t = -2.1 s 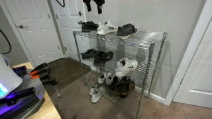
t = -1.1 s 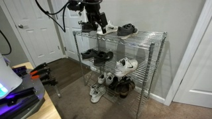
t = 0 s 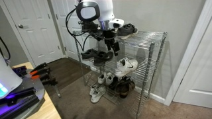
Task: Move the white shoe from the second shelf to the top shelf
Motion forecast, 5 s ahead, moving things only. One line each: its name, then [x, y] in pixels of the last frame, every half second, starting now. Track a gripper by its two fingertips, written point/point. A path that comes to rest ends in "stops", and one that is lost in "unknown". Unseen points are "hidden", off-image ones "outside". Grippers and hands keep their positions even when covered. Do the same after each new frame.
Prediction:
white sneaker with black swoosh: [126, 67] [126, 67] [126, 67] [126, 67] [126, 67] [126, 67] [125, 67] [122, 68] [116, 71] [109, 74] [105, 68]
gripper: [116, 56]/[110, 51] [117, 56]/[111, 51] [119, 62]/[114, 57] [127, 68]/[122, 62] [124, 71]/[120, 65] [124, 73]/[120, 66] [123, 74]/[121, 70] [122, 73]/[121, 72] [118, 75]/[118, 74] [111, 74]/[111, 73] [107, 70]/[106, 69]

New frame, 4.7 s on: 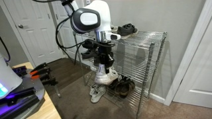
white sneaker with black swoosh: [106, 75] [104, 61] [102, 47] [101, 28] [101, 22] [99, 24] [95, 22] [97, 20] [103, 19] [106, 19] [110, 20]
gripper: [107, 73]/[107, 73] [106, 61]/[105, 61] [102, 41]/[102, 41] [101, 19]/[100, 19] [99, 14]/[99, 14] [99, 16]/[99, 16] [93, 14]/[93, 14] [92, 14]/[92, 14] [99, 15]/[99, 15] [102, 16]/[102, 16] [104, 18]/[104, 18]

